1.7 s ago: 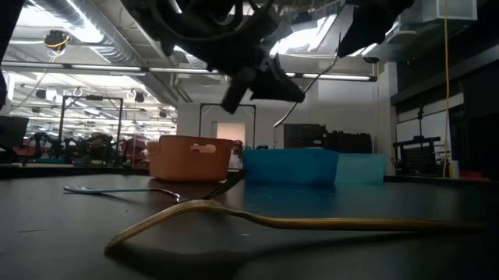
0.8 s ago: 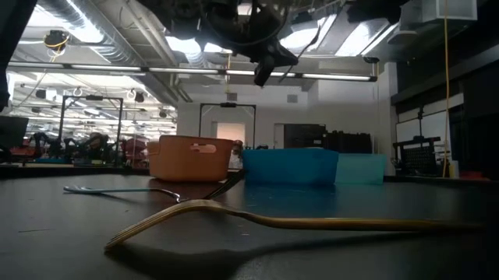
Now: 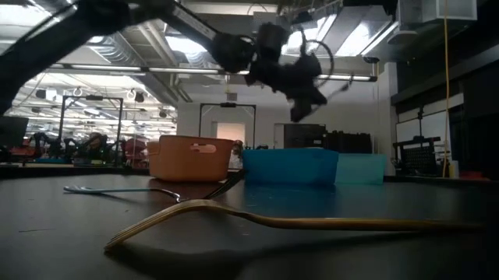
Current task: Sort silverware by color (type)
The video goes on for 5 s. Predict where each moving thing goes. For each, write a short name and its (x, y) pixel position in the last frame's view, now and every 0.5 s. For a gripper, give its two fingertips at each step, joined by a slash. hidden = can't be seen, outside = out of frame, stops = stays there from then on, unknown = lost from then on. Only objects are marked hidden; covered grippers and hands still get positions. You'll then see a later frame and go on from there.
silver fork: (329, 98) (334, 122) (336, 132) (335, 133) hidden hidden hidden hidden hidden hidden hidden
robot's left gripper: (325, 99)/(325, 99) (327, 136)/(327, 137) (327, 137)/(327, 138) (324, 138)/(325, 139) (323, 140)/(324, 142) (323, 139)/(324, 142) (323, 139)/(324, 143) (337, 117)/(338, 120) (341, 90)/(341, 92) (297, 88)/(295, 87) (228, 94)/(223, 92)
robot's right gripper: outside/(343, 4) outside/(344, 7) (345, 3)/(346, 10) (345, 4)/(347, 11) (346, 6)/(347, 13) (346, 6)/(347, 13) (346, 6)/(347, 13) (346, 6)/(347, 13) (350, 11)/(351, 18) stops

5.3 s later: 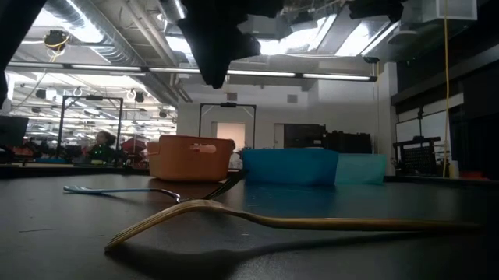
blue-handled fork: (156, 189) (156, 189) (156, 189) (156, 189) (156, 189) (156, 189) (183, 180) (252, 143) (295, 114) (321, 96) (331, 82)
robot's left gripper: (216, 87)/(211, 84) (207, 80)/(202, 76) (174, 138)/(166, 135) (161, 180)/(152, 179) (157, 193)/(148, 193) (159, 198)/(151, 199) (171, 194)/(170, 194) (251, 144)/(251, 145) (298, 117)/(298, 117) (317, 98)/(317, 98) (324, 85)/(324, 85)
robot's right gripper: (350, 10)/(350, 17) (351, 13)/(352, 19) (352, 13)/(352, 20) (351, 13)/(352, 20) (351, 13)/(352, 20) (351, 13)/(352, 20) (343, 24)/(344, 31) (328, 46)/(331, 52) (308, 61)/(312, 68) (306, 67)/(311, 74) (306, 66)/(311, 74)

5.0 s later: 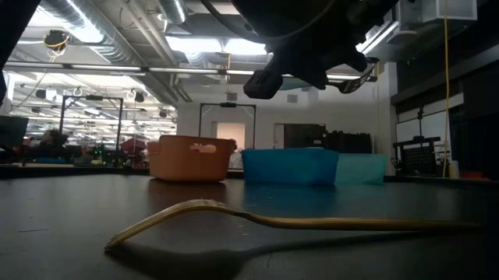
blue-handled fork: (331, 82) (343, 75) (347, 73) (351, 63) (354, 57) (357, 55) (359, 54) (359, 60) (360, 73) (364, 81) (352, 99)
robot's left gripper: (324, 85)/(324, 85) (336, 75)/(336, 75) (339, 72)/(339, 72) (345, 68)/(345, 69) (353, 55)/(353, 56) (355, 53)/(354, 53) (359, 49)/(358, 49) (359, 49)/(359, 49) (360, 46)/(356, 52) (354, 49)/(351, 55) (334, 82)/(334, 86)
robot's right gripper: (306, 66)/(311, 74) (316, 62)/(320, 71) (318, 62)/(322, 71) (316, 59)/(318, 69) (312, 54)/(315, 65) (313, 52)/(315, 63) (315, 51)/(318, 62) (314, 54)/(314, 55) (315, 57)/(315, 57) (316, 59)/(316, 59) (322, 76)/(322, 76)

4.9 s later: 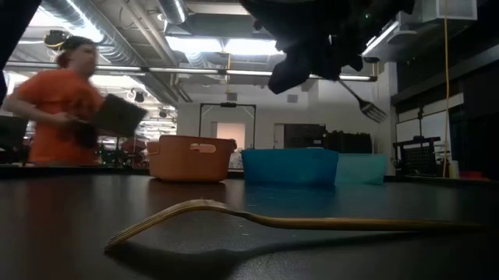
blue-handled fork: (355, 95) (339, 117) (327, 137) (331, 143) (333, 147) hidden hidden hidden hidden hidden hidden
robot's left gripper: (339, 72)/(338, 77) (340, 101)/(340, 103) (339, 103)/(340, 105) (339, 103)/(340, 105) (339, 103)/(340, 105) (340, 103)/(341, 104) (340, 103)/(341, 104) (319, 125)/(325, 121) (297, 126)/(300, 115) (299, 122)/(298, 111) (290, 118)/(286, 105)
robot's right gripper: (320, 71)/(320, 71) (318, 91)/(318, 91) (313, 130)/(313, 130) (315, 141)/(315, 141) (316, 141)/(317, 141) (316, 141)/(317, 141) (316, 141)/(317, 141) (321, 143)/(322, 143) (324, 114)/(325, 114) (322, 100)/(322, 100) (323, 96)/(324, 96)

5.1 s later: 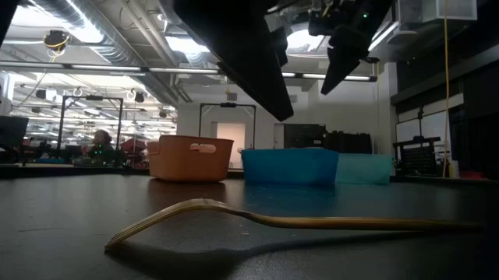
robot's left gripper: (288, 115)/(283, 102) (347, 131)/(355, 109) (344, 139)/(357, 119) (342, 143)/(355, 125) (324, 156)/(334, 144) (321, 158)/(331, 146) (318, 159)/(330, 147) (315, 160)/(327, 147) (332, 150)/(348, 131) (314, 138)/(334, 120) (300, 133)/(318, 118)
robot's right gripper: (323, 94)/(324, 94) (331, 85)/(331, 86) (345, 68)/(344, 70) (351, 60)/(349, 61) (346, 61)/(344, 62) (346, 61)/(344, 62) (346, 61)/(344, 62) (345, 60)/(343, 62) (345, 60)/(343, 62) (354, 59)/(352, 62) (341, 47)/(339, 51)

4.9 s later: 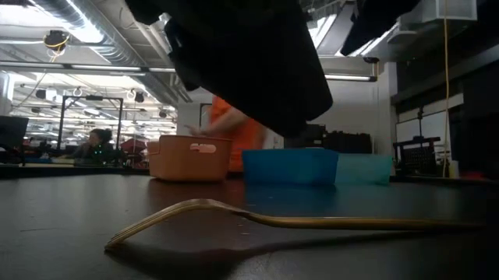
gold fork: (292, 222) (292, 222) (292, 222) (292, 222) (295, 221) (302, 216) (305, 208) (330, 170) (339, 124) (311, 103) (296, 112)
robot's left gripper: (302, 128)/(320, 108) (287, 164)/(302, 158) (275, 188)/(287, 188) (297, 185)/(314, 184) (290, 228)/(302, 237) (296, 231)/(297, 231) (307, 219)/(308, 219) (346, 170)/(347, 169) (352, 112)/(353, 112) (315, 105)/(315, 104) (291, 115)/(291, 115)
robot's right gripper: (346, 52)/(345, 56) (332, 38)/(331, 42) (331, 38)/(330, 42) (331, 38)/(330, 42) (330, 37)/(329, 42) (330, 37)/(330, 42) (345, 17)/(344, 23) (361, 11)/(359, 16) (373, 13)/(372, 16) (373, 10)/(373, 13) (373, 10)/(373, 13)

